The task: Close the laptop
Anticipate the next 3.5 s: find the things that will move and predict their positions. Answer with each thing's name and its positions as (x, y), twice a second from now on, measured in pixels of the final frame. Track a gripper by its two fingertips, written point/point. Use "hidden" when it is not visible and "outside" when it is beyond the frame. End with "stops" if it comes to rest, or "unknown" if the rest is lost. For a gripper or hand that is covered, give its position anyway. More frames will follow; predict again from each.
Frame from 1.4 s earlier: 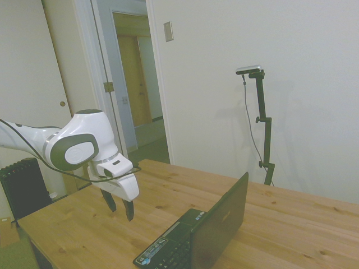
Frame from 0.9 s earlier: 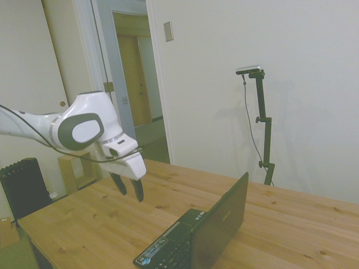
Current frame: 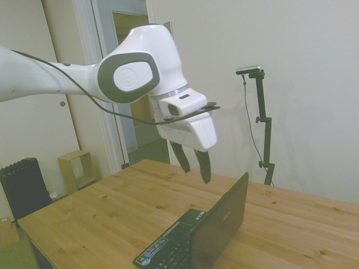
black laptop: (200, 239) (200, 239) (200, 239) (200, 239) (200, 239) (197, 238) (192, 236) (187, 235)
gripper: (214, 180)/(194, 171) (253, 206)/(227, 190) (279, 259)/(248, 230) (276, 256)/(247, 231) (264, 242)/(246, 228) (239, 219)/(234, 216) (202, 200)/(202, 200) (192, 225)/(192, 225)

